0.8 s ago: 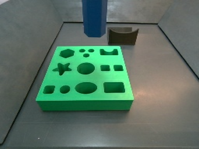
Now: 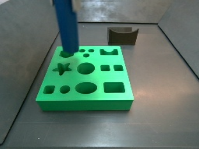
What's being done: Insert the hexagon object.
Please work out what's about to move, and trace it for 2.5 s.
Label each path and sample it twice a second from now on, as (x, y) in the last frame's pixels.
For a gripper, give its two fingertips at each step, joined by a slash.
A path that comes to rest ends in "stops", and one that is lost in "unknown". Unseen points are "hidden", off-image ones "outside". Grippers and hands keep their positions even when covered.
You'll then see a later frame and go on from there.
blue hexagonal peg: (67, 24) (64, 28) (61, 31) (63, 33) (65, 38) (66, 42)
gripper: (73, 6)/(60, 3) (68, 15)/(58, 12) (64, 20)/(54, 18) (65, 20)/(54, 18) (69, 31)/(59, 28) (70, 32)/(60, 29)

